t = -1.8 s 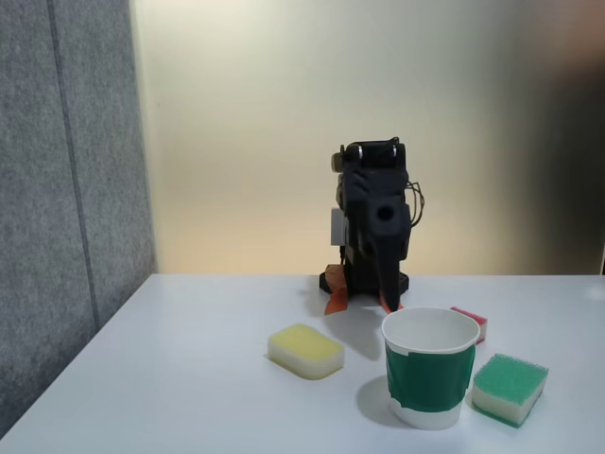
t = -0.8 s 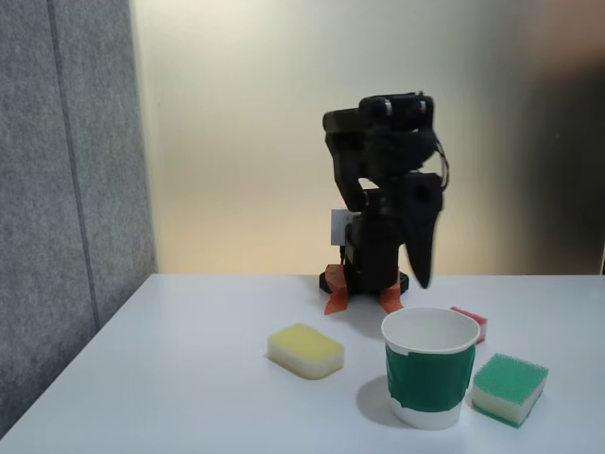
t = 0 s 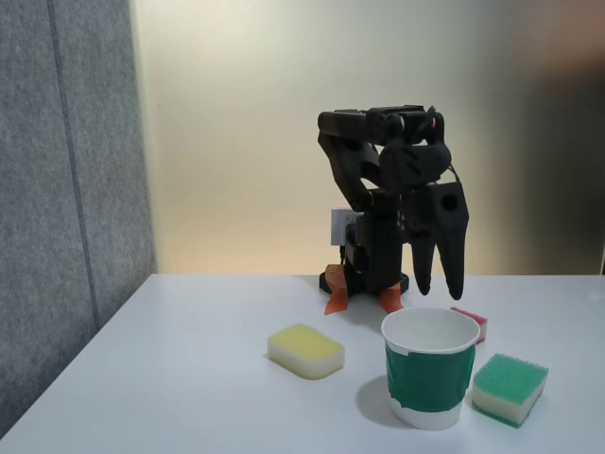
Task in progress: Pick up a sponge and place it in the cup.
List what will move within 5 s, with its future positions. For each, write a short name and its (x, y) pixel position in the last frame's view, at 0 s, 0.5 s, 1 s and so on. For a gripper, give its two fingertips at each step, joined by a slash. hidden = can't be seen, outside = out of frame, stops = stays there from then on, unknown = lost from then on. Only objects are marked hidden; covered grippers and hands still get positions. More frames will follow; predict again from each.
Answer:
red and white sponge: (455, 330) (455, 330) (455, 330) (452, 329) (458, 337) (458, 297) (453, 255) (447, 234) (440, 256) (435, 270) (440, 292)
black robot gripper: (457, 299)/(424, 294) (460, 302)/(418, 290) (472, 319)/(423, 303) (481, 333)/(433, 317) (482, 342)/(460, 330) (484, 301)/(468, 291) (483, 262)/(468, 254) (479, 243)/(465, 237) (474, 266)/(459, 258) (468, 280)/(453, 271) (474, 300)/(453, 292)

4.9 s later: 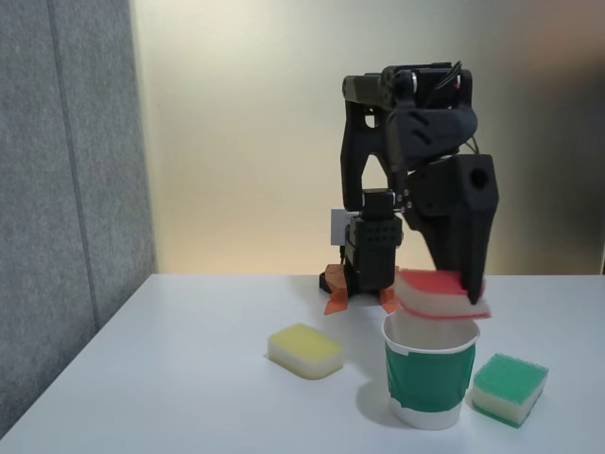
red and white sponge: (441, 294) (435, 286) (433, 343) (432, 350) stops
black robot gripper: (474, 304)/(457, 294) (474, 288)/(440, 285) (470, 285)/(437, 285) (470, 257)/(456, 257) (461, 237)/(456, 235) (435, 251)/(430, 249) (416, 273)/(411, 271) (410, 288)/(406, 285) (404, 302)/(400, 299) (398, 316)/(394, 313) (396, 325)/(392, 321)

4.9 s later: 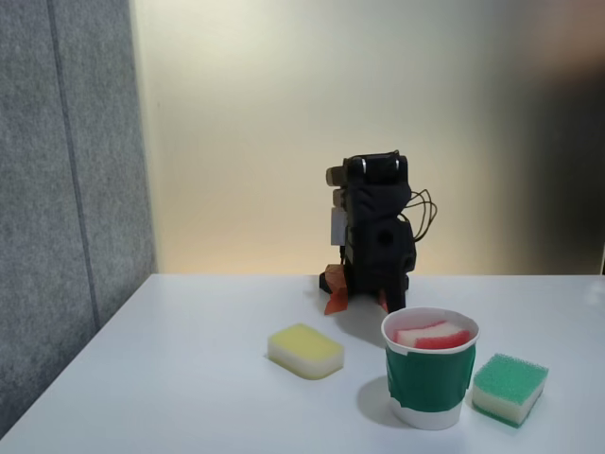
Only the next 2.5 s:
black robot gripper: (397, 324)/(393, 321) (389, 328)/(386, 324) (372, 331)/(369, 327) stops

